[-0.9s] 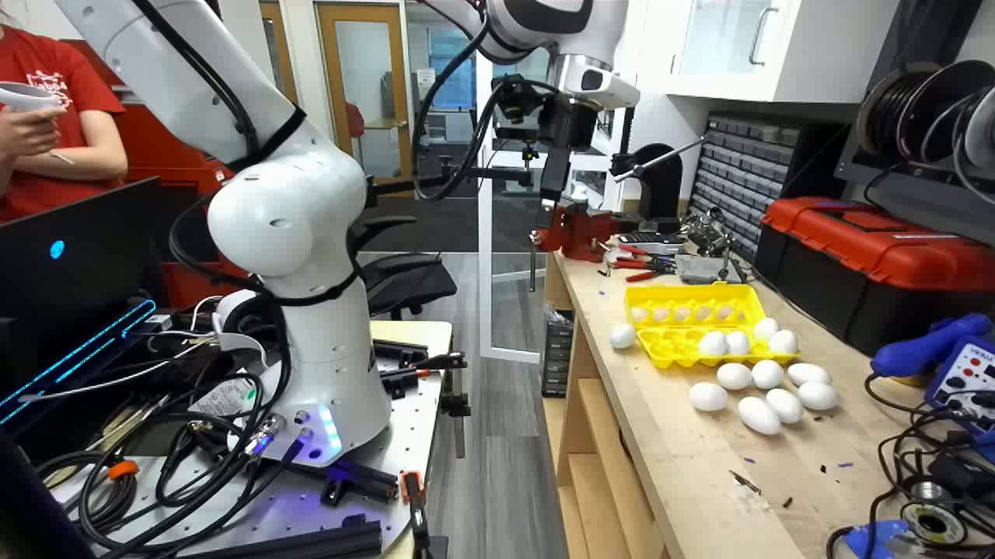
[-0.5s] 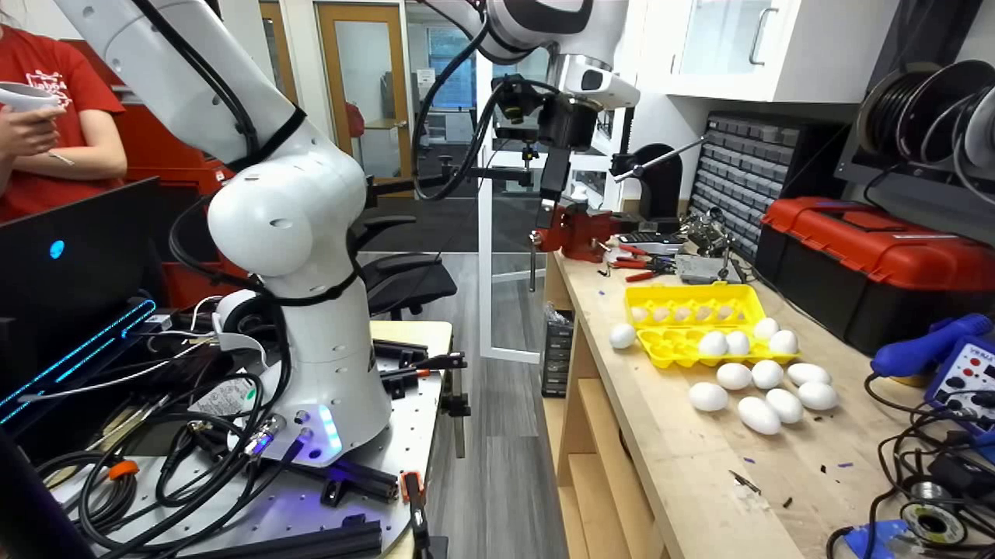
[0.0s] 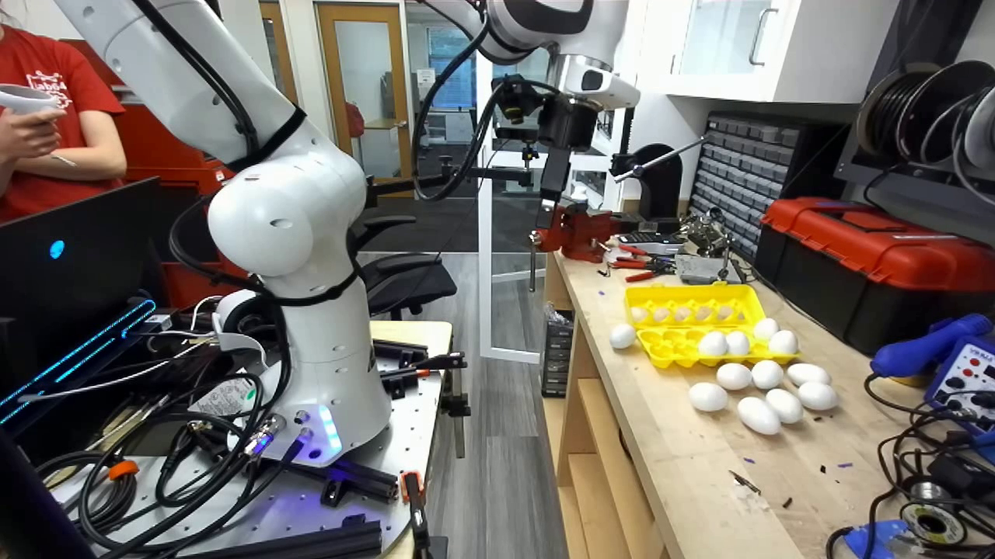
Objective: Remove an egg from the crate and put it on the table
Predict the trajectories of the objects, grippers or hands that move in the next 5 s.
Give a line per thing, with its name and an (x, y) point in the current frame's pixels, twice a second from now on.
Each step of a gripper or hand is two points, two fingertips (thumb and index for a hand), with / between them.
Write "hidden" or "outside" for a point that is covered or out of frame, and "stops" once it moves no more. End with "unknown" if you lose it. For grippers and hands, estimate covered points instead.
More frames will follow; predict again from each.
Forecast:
hand on the left: (34, 104)/(65, 112) (60, 114)/(92, 121) (89, 134)/(120, 139) (125, 145)/(156, 149) (108, 120)/(141, 127) (70, 99)/(103, 110) (75, 99)/(109, 109) (87, 109)/(120, 118) (106, 124)/(137, 132) (115, 140)/(146, 146) (117, 151)/(148, 156)
hand on the right: outside outside outside (34, 151)/(47, 161) (29, 148)/(38, 157) outside outside outside outside (9, 146)/(19, 155) (14, 146)/(24, 155)
gripper: (543, 229)/(545, 226) (544, 233)/(545, 229) (565, 247)/(564, 239) (602, 266)/(596, 255) (631, 270)/(621, 258) (631, 270)/(621, 259) (634, 275)/(623, 264) (653, 284)/(642, 269) (674, 296)/(662, 280) (684, 309)/(669, 292) (702, 324)/(687, 305)

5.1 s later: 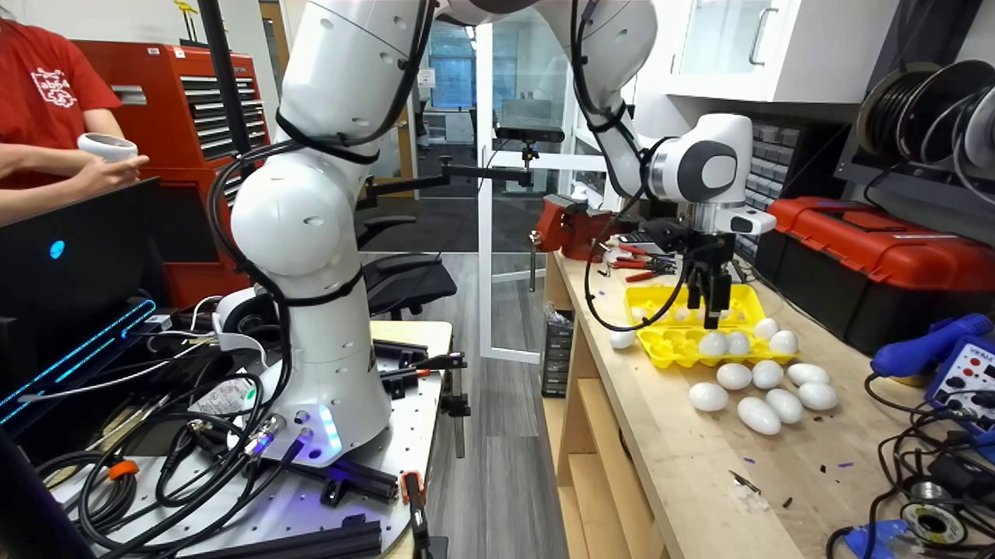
white egg: (712, 345) (712, 345) (712, 345) (714, 345) (719, 341) (734, 344) (751, 349) (759, 359) (750, 376) (736, 385) (736, 390)
hand on the left: (117, 154)/(148, 158) (118, 162)/(148, 168) (121, 168)/(151, 175) (107, 160)/(136, 167) (84, 133)/(115, 140) (71, 136)/(102, 144) (60, 144)/(91, 153) (54, 153)/(85, 163) (56, 164)/(87, 175) (60, 171)/(90, 180) (61, 159)/(93, 169)
gripper: (709, 327)/(693, 309) (719, 340)/(703, 321) (725, 349)/(708, 330) (719, 352)/(710, 341) (724, 347)/(715, 336) (741, 331)/(732, 320) (765, 342)/(754, 331) (770, 363)/(759, 351) (758, 380)/(747, 368) (742, 388)/(731, 376) (740, 390)/(725, 373)

